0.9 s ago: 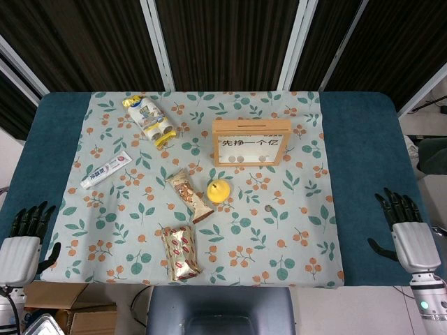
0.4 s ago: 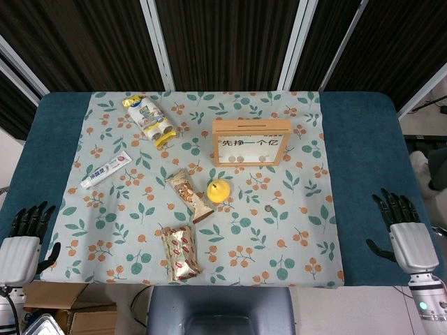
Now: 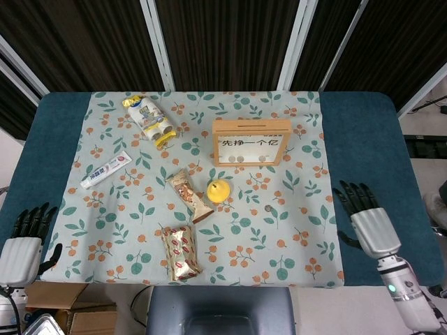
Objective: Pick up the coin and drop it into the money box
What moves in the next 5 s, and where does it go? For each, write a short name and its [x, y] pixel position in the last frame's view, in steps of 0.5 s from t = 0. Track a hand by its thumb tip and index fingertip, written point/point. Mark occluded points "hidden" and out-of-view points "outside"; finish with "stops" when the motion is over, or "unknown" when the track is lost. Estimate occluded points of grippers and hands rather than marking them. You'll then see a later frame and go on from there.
right hand: [339, 233]/[335, 190] [294, 228]/[280, 189] [282, 224]/[271, 196] [275, 219]/[270, 200] [272, 216]/[268, 204] [271, 216]/[267, 207] [271, 216]/[268, 209] stops

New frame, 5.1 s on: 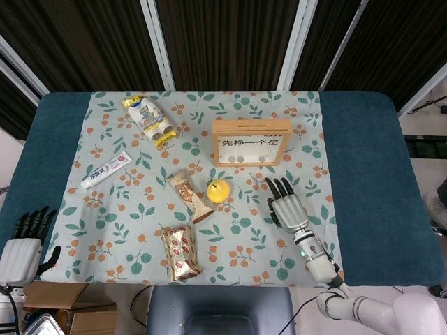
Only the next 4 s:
left hand: [58, 247]/[55, 211] [55, 247]/[52, 211] [54, 246]/[50, 210] [53, 248]/[50, 211] [53, 249]/[50, 212] [51, 248]/[48, 211] [48, 248]/[44, 211] stops
right hand: [272, 213]/[271, 209] [273, 211]/[273, 207] [277, 189]/[278, 185] [264, 134]/[265, 130] [258, 124]/[259, 120] [256, 126]/[257, 121] [253, 126]/[253, 122] stops

